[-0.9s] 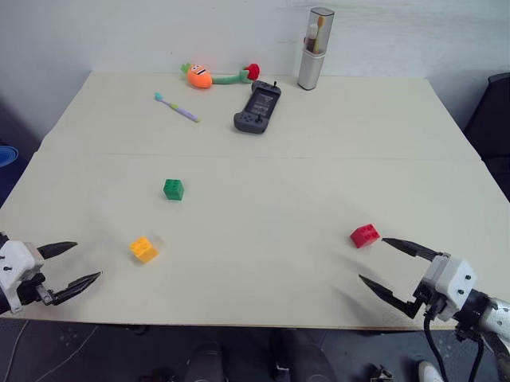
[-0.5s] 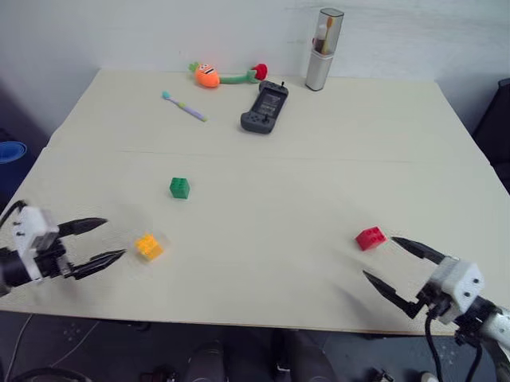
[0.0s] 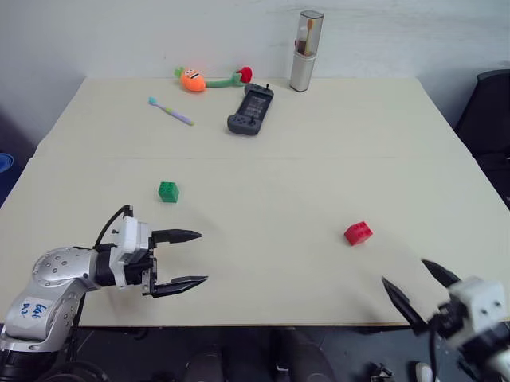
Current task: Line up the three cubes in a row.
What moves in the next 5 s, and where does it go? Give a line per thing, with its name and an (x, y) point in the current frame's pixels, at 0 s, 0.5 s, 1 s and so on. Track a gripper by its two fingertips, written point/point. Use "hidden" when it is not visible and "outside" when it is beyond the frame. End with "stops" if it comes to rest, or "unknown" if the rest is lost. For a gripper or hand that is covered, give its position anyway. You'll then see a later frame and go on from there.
red cube: (358, 233) (368, 237) (342, 241) (315, 246) (307, 246) (310, 247) (311, 247) (310, 247) (312, 247) stops
green cube: (168, 192) (177, 189) (177, 189) (176, 189) (173, 189) (177, 188) (178, 188) (177, 189) (184, 181) (249, 227) (267, 243)
left gripper: (202, 235)/(209, 277) (208, 232)/(214, 275) (203, 233)/(210, 276) (199, 235)/(206, 276) (105, 237)/(127, 267) (58, 240)/(88, 259) (105, 201)/(135, 211) (158, 187)/(185, 188) (175, 174)/(198, 176) (259, 222)/(263, 237) (280, 239)/(279, 256)
right gripper: (421, 259)/(382, 276) (380, 233)/(355, 245) (351, 235)/(337, 251) (322, 236)/(319, 257) (340, 213)/(331, 247) (341, 208)/(330, 249) (340, 204)/(326, 246) (342, 198)/(325, 240) (341, 192)/(322, 234) (357, 230)/(344, 275) (363, 244)/(350, 290)

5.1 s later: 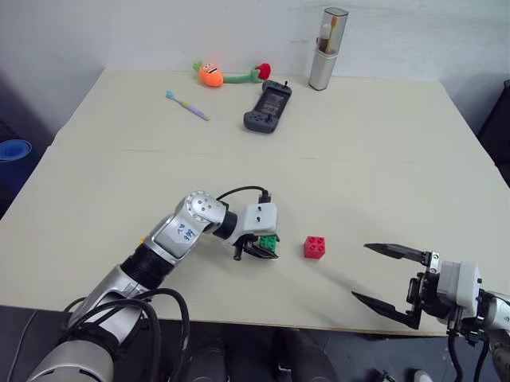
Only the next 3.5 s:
yellow cube: (151, 244) (148, 246) (148, 246) (151, 243) (147, 243) (221, 240) (226, 241) (226, 241)
left gripper: (280, 240)/(279, 257) (257, 222)/(258, 249) (158, 217)/(169, 248) (93, 246)/(113, 268) (145, 236)/(161, 247) (226, 230)/(229, 251) (231, 232)/(233, 252) (215, 219)/(213, 254)
right gripper: (363, 245)/(351, 291) (357, 237)/(344, 283) (338, 230)/(328, 277) (318, 226)/(310, 275) (316, 222)/(307, 271) (325, 224)/(315, 272) (328, 224)/(316, 271) (335, 220)/(323, 267)

